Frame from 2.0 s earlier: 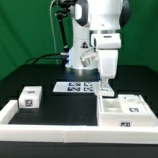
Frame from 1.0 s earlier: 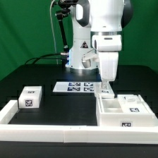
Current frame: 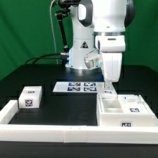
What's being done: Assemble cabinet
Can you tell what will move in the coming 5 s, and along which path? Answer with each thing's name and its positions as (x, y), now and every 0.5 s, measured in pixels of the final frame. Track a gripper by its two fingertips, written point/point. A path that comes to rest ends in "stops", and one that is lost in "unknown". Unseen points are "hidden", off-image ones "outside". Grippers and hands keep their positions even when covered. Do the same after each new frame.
white cabinet door with handle: (106, 90) (106, 90) (106, 90) (106, 90) (104, 90) (104, 90) (104, 93) (104, 93) (105, 95) (106, 97) (106, 99)
white cabinet body: (124, 112) (124, 112) (124, 112) (124, 112) (122, 112) (123, 112) (122, 111) stops
gripper: (108, 89)/(107, 88) (108, 88)/(108, 87) (107, 89)/(107, 88) (107, 89)/(107, 88) (105, 88)/(104, 88) (105, 89)/(105, 88) (105, 91)/(105, 90) (105, 91)/(104, 91) (106, 93)/(105, 92) (107, 95)/(107, 95) (107, 96)/(107, 95)

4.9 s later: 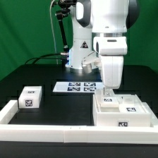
white cabinet door with handle: (106, 98) (108, 102) stops
gripper: (107, 96)/(107, 95) (108, 101)/(108, 100) (110, 104)/(109, 103) (114, 106)/(110, 100) (109, 90)/(107, 83) (106, 87)/(104, 81) (99, 88)/(111, 84) (96, 90)/(116, 85) (97, 91)/(123, 87) (99, 91)/(127, 88) (101, 101)/(129, 97)

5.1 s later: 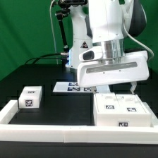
white cabinet door with handle: (108, 103) (108, 103) (108, 103) (108, 103) (107, 102) (105, 100) (104, 99) (103, 97) (103, 97) (103, 97) (103, 103)
white cabinet body: (121, 112) (121, 112) (121, 112) (120, 111) (119, 111) (117, 107) (116, 104) (115, 100) (115, 100) (115, 100) (115, 101)
gripper: (101, 101)/(129, 97) (102, 107)/(130, 103) (104, 109)/(128, 106) (111, 109)/(117, 108) (112, 107)/(112, 107) (111, 90)/(111, 90) (111, 80)/(111, 80) (112, 72)/(112, 72) (112, 69)/(112, 69) (112, 65)/(112, 65) (114, 67)/(114, 67)

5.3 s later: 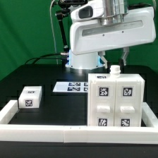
white rectangular cabinet top: (30, 97) (30, 97) (30, 97) (30, 97) (30, 97) (30, 97) (30, 97) (31, 97) (45, 86) (62, 73) (78, 60)
gripper: (109, 68)/(120, 66) (82, 80)/(106, 77) (41, 79)/(67, 76) (42, 79)/(68, 76) (26, 87)/(51, 84) (20, 91)/(45, 89) (19, 95)/(45, 92) (19, 98)/(44, 95) (23, 97)/(41, 95) (42, 82)/(60, 80) (70, 59)/(90, 58)

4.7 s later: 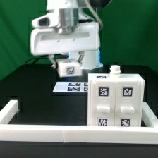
white rectangular cabinet top: (69, 68) (83, 58) (94, 50) (106, 47) (108, 49) (117, 60) (118, 60) (121, 65) (120, 66) (119, 66) (118, 66)
gripper: (54, 72)/(72, 70) (80, 52)/(101, 51) (81, 50)/(102, 50) (91, 47)/(113, 46) (92, 49)/(114, 47) (100, 61)/(124, 58) (102, 62)/(125, 59) (104, 67)/(128, 64) (104, 68)/(127, 65) (104, 68)/(127, 65) (106, 67)/(131, 65)

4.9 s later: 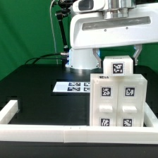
white cabinet door with handle: (105, 107) (107, 106) (109, 106) (112, 106) (114, 105) stops
white cabinet body: (118, 102) (120, 102) (121, 102) (125, 102) (126, 102) stops
white rectangular cabinet top: (118, 66) (119, 66) (121, 66) (125, 66) (127, 66) stops
gripper: (105, 67)/(130, 65) (110, 67)/(134, 66) (115, 66)/(135, 66) (122, 66)/(135, 66) (129, 65)/(133, 67) (131, 62)/(134, 64) (134, 48)/(137, 47) (129, 49)/(149, 45) (123, 51)/(153, 45) (120, 53)/(156, 44) (121, 54)/(155, 46)

